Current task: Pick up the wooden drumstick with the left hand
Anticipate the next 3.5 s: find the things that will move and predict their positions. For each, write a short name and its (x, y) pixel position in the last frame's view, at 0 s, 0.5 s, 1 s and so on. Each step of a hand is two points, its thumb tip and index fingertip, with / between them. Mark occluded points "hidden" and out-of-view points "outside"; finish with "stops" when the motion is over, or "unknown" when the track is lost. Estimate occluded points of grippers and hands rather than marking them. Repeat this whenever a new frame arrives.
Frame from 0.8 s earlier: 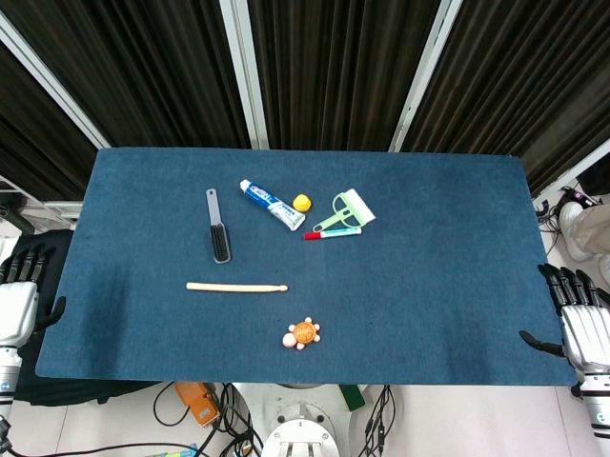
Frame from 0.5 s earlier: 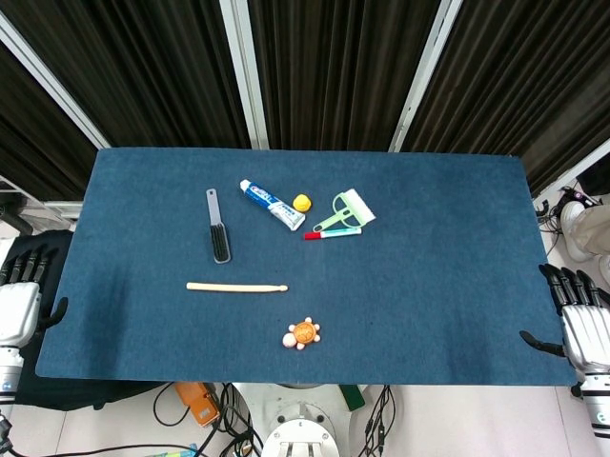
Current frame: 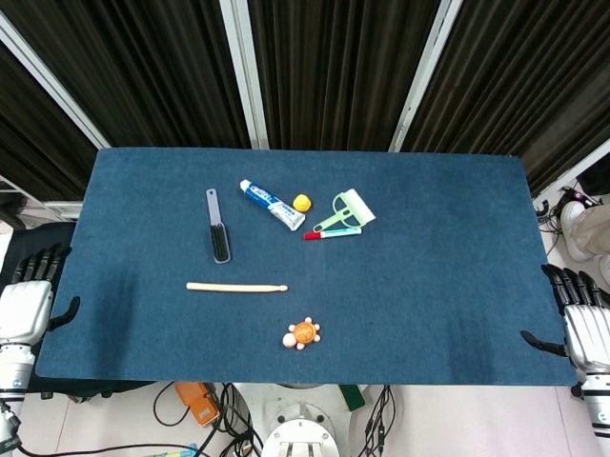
left hand: (77, 298)/(70, 248) (148, 297)/(152, 251) (193, 299)/(202, 261) (215, 301)/(224, 273) (225, 299)/(233, 276) (229, 298)/(236, 278) stops

